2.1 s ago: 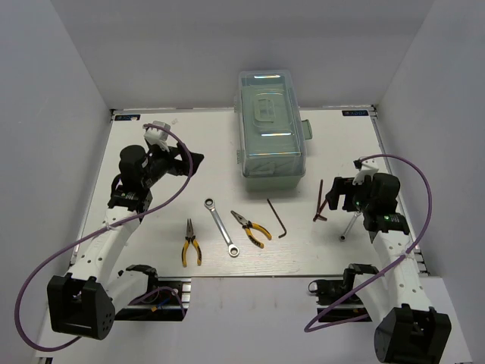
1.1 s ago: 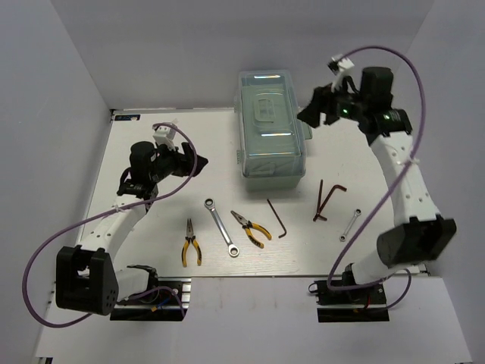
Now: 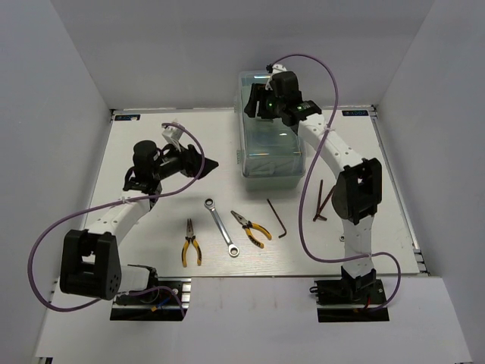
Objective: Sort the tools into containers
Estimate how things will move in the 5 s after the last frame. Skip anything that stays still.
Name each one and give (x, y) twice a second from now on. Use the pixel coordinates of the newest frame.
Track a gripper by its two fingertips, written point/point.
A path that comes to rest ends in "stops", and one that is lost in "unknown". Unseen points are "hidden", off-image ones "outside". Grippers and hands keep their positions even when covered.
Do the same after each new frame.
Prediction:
robot's left gripper: (204, 157)/(217, 163) (212, 162)/(221, 166) (210, 147)/(220, 152) (223, 123)/(233, 128) (231, 116)/(241, 120) (235, 124)/(246, 128) (234, 119)/(246, 125) (240, 111)/(253, 118) (245, 113)/(257, 117) (247, 111)/(259, 115) (254, 111)/(266, 114)

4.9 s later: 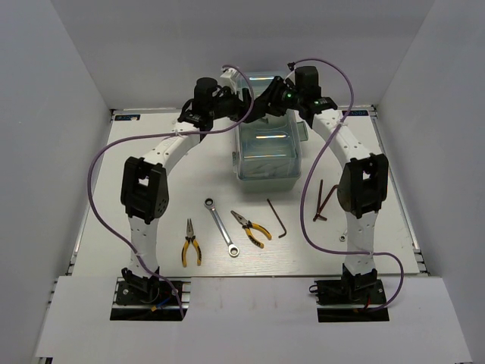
green toolbox with clear lid: (268, 131) (268, 131) (267, 131) (262, 132) (259, 133) (258, 129) (253, 127) (250, 126) (249, 125) (247, 126) (247, 129)
robot's left gripper: (254, 111)/(265, 114) (255, 111)/(265, 113) (261, 108)/(268, 108) (260, 107)/(264, 107) (261, 105)/(264, 104) (255, 91)/(258, 90) (250, 90)/(253, 89) (246, 89)/(248, 88) (245, 89)/(247, 88) (235, 90)/(238, 89) (214, 103)/(216, 101)
robot's right gripper: (251, 104)/(256, 108) (265, 98)/(279, 104) (314, 126)/(329, 133) (319, 144)/(333, 152) (315, 149)/(328, 155) (311, 151)/(311, 151) (294, 138)/(299, 143) (289, 149)/(296, 153) (289, 143)/(296, 148) (294, 142)/(295, 143) (300, 135)/(301, 135)

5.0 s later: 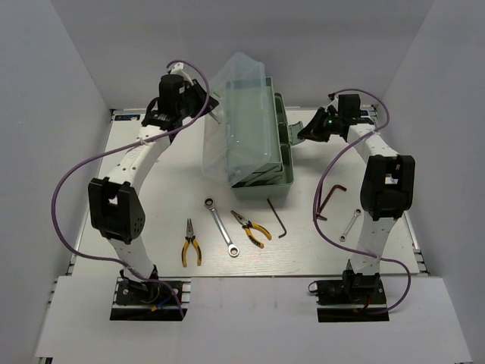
robot's left gripper: (213, 103)/(216, 101) (195, 114)/(197, 113) (181, 119)/(189, 114) (169, 116)/(182, 106) (152, 118)/(169, 108) (149, 148)/(167, 139) (161, 158)/(169, 154) (160, 191)/(178, 187) (158, 194)/(176, 191) stops
robot's right gripper: (300, 135)/(301, 135) (307, 133)/(308, 134) (311, 132)/(312, 133) (324, 131)/(325, 132) (320, 125)/(327, 132) (327, 130)/(338, 141) (336, 168)/(345, 170) (334, 197)/(343, 198) (329, 197)/(338, 199) (325, 188)/(334, 190) (330, 191)/(337, 192)

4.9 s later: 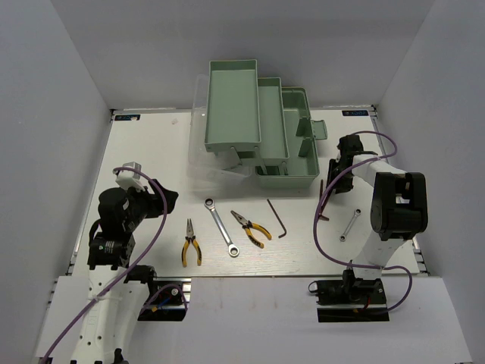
large brown hex key: (327, 200) (332, 203) (333, 189) (317, 148) (294, 158) (293, 158) (292, 158) (289, 153) stops
medium brown hex key: (321, 202) (321, 201) (319, 202) (319, 202) (319, 202) (319, 202) (319, 202) (319, 202) (320, 200) (320, 191) (314, 167)
robot's left gripper: (158, 195)/(176, 193) (158, 195)/(176, 193) (160, 195)/(177, 194) (186, 198)/(186, 198) (185, 203)/(195, 204) (193, 211)/(194, 211) (191, 211)/(200, 212) (191, 210)/(201, 211) (198, 205)/(203, 205) (224, 211)/(233, 214) (251, 211)/(261, 216)
robot's right gripper: (329, 191)/(337, 192) (334, 191)/(334, 191) (335, 172)/(335, 172) (315, 126)/(315, 126) (292, 135)/(301, 135) (327, 160)/(327, 160) (315, 200)/(322, 199) (317, 201)/(322, 200) (321, 202)/(321, 202) (324, 195)/(324, 195) (313, 158)/(313, 158)

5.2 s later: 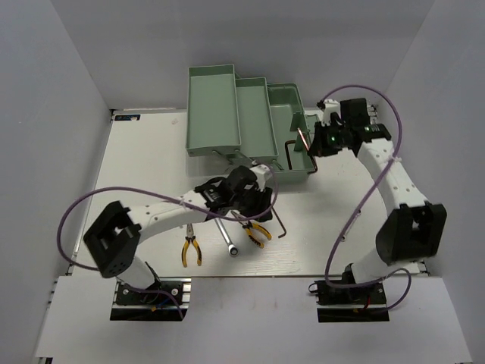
medium brown hex key: (308, 152) (289, 138) (280, 150) (280, 151) (280, 151) (280, 151) (280, 151) (280, 151) (280, 151) hidden (280, 151)
thin brown hex key: (278, 218) (278, 218) (278, 218) (279, 218) (280, 217) (283, 218) (291, 224) hidden hidden hidden (283, 152)
robot's left gripper: (261, 212)/(272, 217) (276, 211)/(289, 216) (276, 217)/(287, 220) (275, 219)/(284, 221) (280, 222)/(284, 223) (284, 223)/(284, 223) (290, 233)/(291, 233) (296, 224)/(298, 225) (313, 179)/(314, 179) (292, 127)/(293, 127) (290, 129)/(295, 130)
robot's right gripper: (309, 153)/(309, 153) (286, 136)/(298, 135) (317, 159)/(327, 158) (331, 177)/(340, 179) (336, 178)/(345, 181) (340, 178)/(348, 181) (340, 176)/(352, 182) (345, 179)/(357, 185) (351, 180)/(363, 186) (352, 183)/(364, 189) (347, 185)/(366, 193)

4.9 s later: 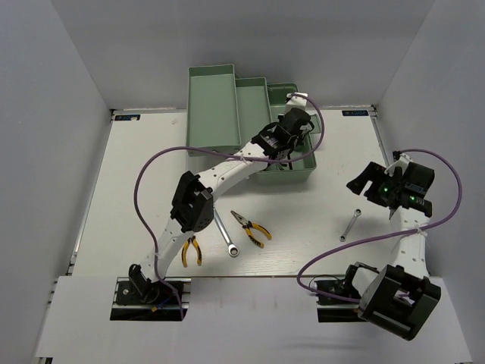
small silver wrench: (350, 225) (350, 225) (350, 225) (350, 225) (350, 225) (347, 223) (337, 196) (313, 159) (269, 134) (253, 129) (251, 135)
robot's left gripper: (293, 130)/(294, 131) (284, 126)/(302, 128) (223, 170)/(243, 176) (205, 196)/(226, 206) (206, 198)/(227, 208) (206, 200)/(228, 210) (213, 219)/(234, 224) (212, 232)/(230, 231) (216, 231)/(232, 228) (215, 229)/(228, 227) (219, 230)/(227, 229)
robot's right gripper: (349, 184)/(365, 192) (348, 193)/(361, 197) (357, 210)/(372, 214) (351, 218)/(363, 222) (346, 219)/(357, 221) (349, 218)/(349, 218) (337, 197)/(337, 197) (303, 143)/(303, 143) (257, 111)/(257, 111) (253, 123)/(262, 123) (284, 135)/(293, 136)

